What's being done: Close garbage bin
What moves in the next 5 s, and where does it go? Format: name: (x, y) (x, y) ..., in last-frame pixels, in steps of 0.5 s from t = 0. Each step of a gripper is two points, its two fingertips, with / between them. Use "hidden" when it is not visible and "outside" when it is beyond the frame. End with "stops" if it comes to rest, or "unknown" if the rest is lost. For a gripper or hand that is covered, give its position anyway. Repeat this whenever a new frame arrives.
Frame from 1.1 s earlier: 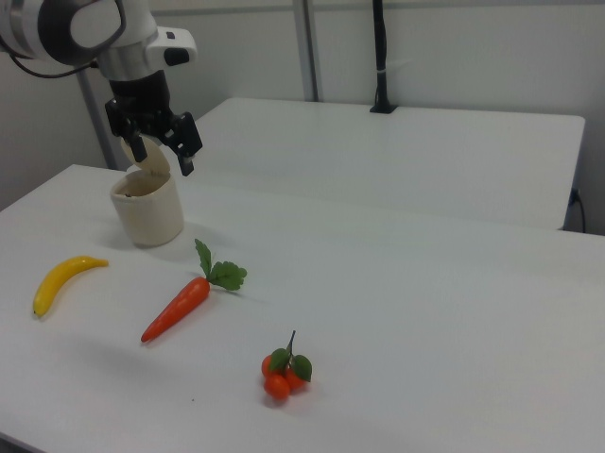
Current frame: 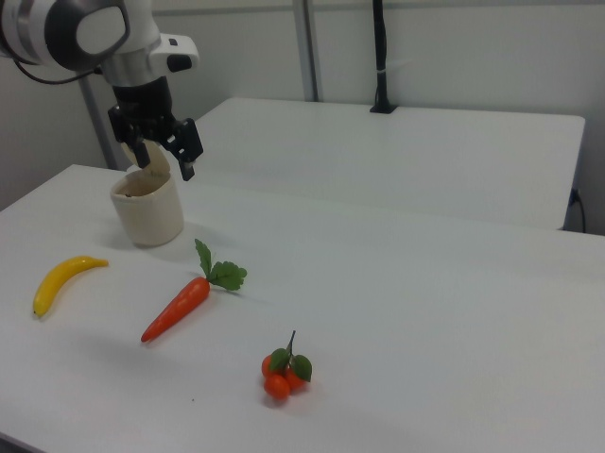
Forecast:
cream garbage bin lid: (146, 156) (146, 156) (146, 156) (146, 156) (146, 156) (146, 156) (145, 156) (144, 158) (143, 167) (142, 175) (142, 183)
gripper: (188, 176)/(147, 165) (170, 180)/(161, 177) (167, 186)/(167, 185) (174, 172)/(174, 172) (163, 138)/(163, 138) (149, 127)/(149, 127) (147, 122)/(146, 122) (149, 139)/(149, 139) (138, 155)/(137, 155) (134, 170)/(134, 170) (142, 186)/(142, 185)

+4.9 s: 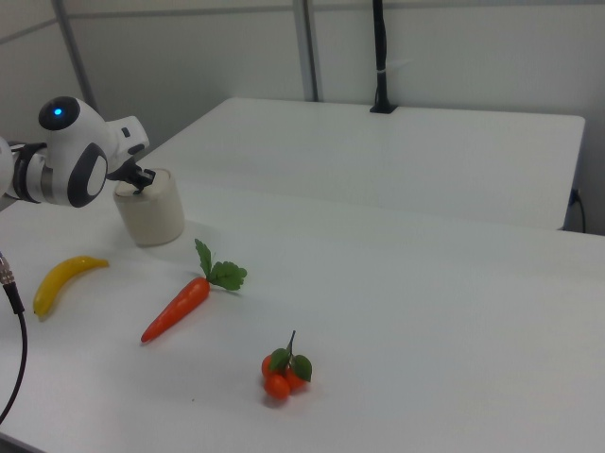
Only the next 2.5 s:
gripper: (142, 185)/(142, 185) (142, 186)/(142, 186) (141, 181)/(141, 181) (136, 172)/(129, 170) (117, 170)/(78, 157) (128, 176)/(87, 161)

